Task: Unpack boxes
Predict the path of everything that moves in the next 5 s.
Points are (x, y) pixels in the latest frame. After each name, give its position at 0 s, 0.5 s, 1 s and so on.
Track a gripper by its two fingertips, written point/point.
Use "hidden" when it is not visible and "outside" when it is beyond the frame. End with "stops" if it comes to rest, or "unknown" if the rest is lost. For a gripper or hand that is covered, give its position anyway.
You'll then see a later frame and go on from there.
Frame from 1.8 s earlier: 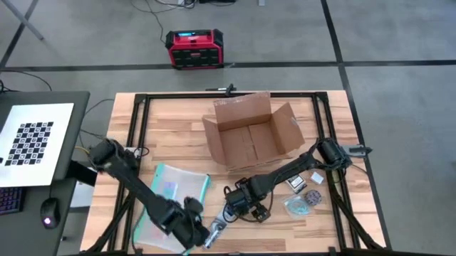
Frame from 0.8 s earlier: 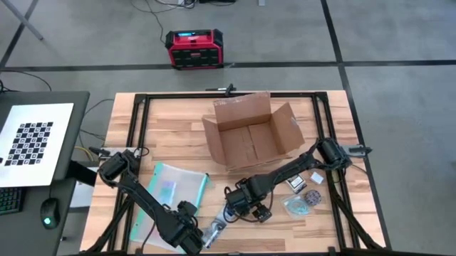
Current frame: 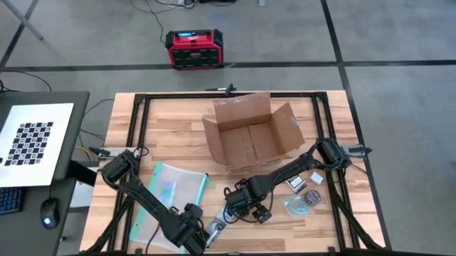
robot's left gripper: (188, 224)/(193, 228) (189, 227)/(191, 228) (189, 228)/(190, 230) (181, 238)/(186, 241) (181, 237)/(186, 241) (184, 241)/(188, 245) (180, 240)/(184, 244) (180, 250)/(184, 253) (177, 250)/(180, 252) (175, 245)/(179, 248) (183, 239)/(183, 239)

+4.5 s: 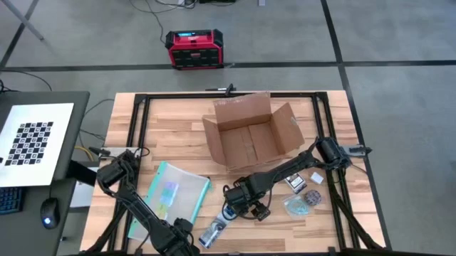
robot's left gripper: (175, 245)/(179, 248) (183, 239)/(183, 239) (184, 237)/(184, 237) stops
robot's right gripper: (253, 211)/(245, 199) (255, 211)/(247, 200) (232, 226)/(223, 214) (225, 231)/(216, 218) (220, 226)/(212, 214) (219, 227)/(212, 214) (209, 215)/(208, 201) (214, 221)/(208, 208) (213, 225)/(206, 212) (221, 230)/(212, 215) (221, 229)/(210, 213)

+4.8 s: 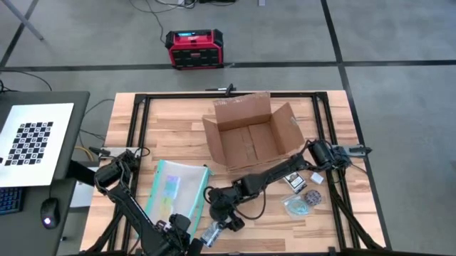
translucent zipper pouch with teal trim: (172, 203) (172, 203) (172, 203) (173, 203) (173, 203) (175, 203) (177, 205) (179, 207) stops
long clear packet with dark item: (217, 228) (217, 228) (217, 228) (217, 227) (219, 222) (217, 215) (208, 211) (204, 210) (201, 209) (197, 206) (195, 204)
robot's left gripper: (185, 235)/(185, 235) (185, 236)/(185, 236) (185, 236)/(185, 236) (186, 236)/(186, 236) (186, 237)/(186, 237) (186, 237)/(186, 237) (196, 237)/(196, 237) (201, 238)/(201, 238) stops
robot's right gripper: (221, 229)/(211, 213) (219, 230)/(209, 213) (225, 233)/(212, 218) (228, 231)/(215, 216) (224, 223)/(219, 214) (224, 213)/(219, 203) (206, 214)/(203, 203) (200, 221)/(195, 206) (220, 213)/(214, 197) (219, 209)/(218, 196) (199, 203)/(199, 190)

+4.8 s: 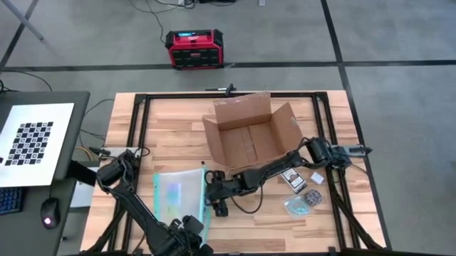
black and white card box: (294, 179) (294, 179) (294, 179) (294, 179) (294, 179) (293, 180) (293, 180) (292, 183) (289, 190) (287, 194) (285, 195)
robot's right gripper: (207, 204)/(207, 191) (207, 201)/(206, 188) (214, 205)/(213, 192) (200, 197)/(200, 184) (224, 199)/(220, 185) (272, 190)/(270, 175) (295, 181)/(301, 170) (288, 181)/(295, 171) (279, 189)/(286, 180) (292, 213)/(295, 201) (301, 227)/(302, 214)

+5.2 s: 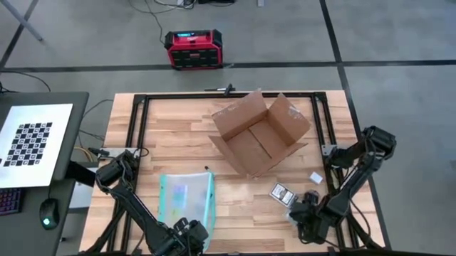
small plastic bag with teal contents: (299, 214) (260, 215) (222, 216) (209, 215) (208, 213) hidden hidden hidden hidden hidden hidden
robot's right gripper: (297, 222)/(299, 211) (272, 230)/(272, 229) (226, 220)/(226, 219) (205, 222)/(204, 218) (227, 221)/(223, 208) (271, 207)/(270, 193) (278, 200)/(281, 188) (277, 197)/(284, 187) (277, 197)/(285, 189) (272, 197)/(281, 190) (272, 195)/(282, 188)

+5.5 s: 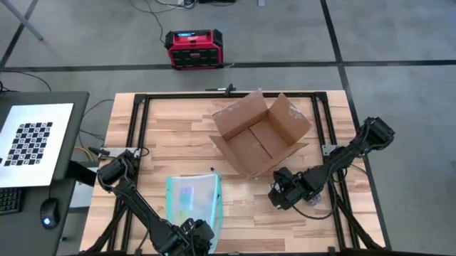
translucent zipper pouch with teal trim: (193, 213) (193, 213) (193, 213) (193, 213) (194, 213) (199, 213) (209, 213) (213, 212) (210, 210) stops
long clear packet with dark item: (201, 208) (201, 208) (201, 208) (201, 208) (201, 208) (207, 207) (215, 206) (219, 206) (216, 205) stops
black and white card box: (281, 196) (282, 197) (281, 198) (275, 202) (269, 207) (266, 210) (264, 214) (262, 217) stops
robot's left gripper: (212, 244)/(212, 244) (212, 244)/(212, 244) (212, 244)/(212, 244) (212, 244)/(212, 244) (212, 244)/(212, 244) (221, 233)/(221, 233) (228, 228)/(228, 228) (231, 236)/(231, 236) (220, 239)/(220, 239) stops
robot's right gripper: (272, 194)/(284, 186) (274, 200)/(284, 191) (276, 196)/(287, 188) (267, 203)/(279, 195) (263, 205)/(274, 197) (261, 205)/(270, 196) (262, 210)/(270, 199) (269, 206)/(278, 194) (264, 206)/(273, 194) (263, 208)/(271, 195) (260, 209)/(271, 200)

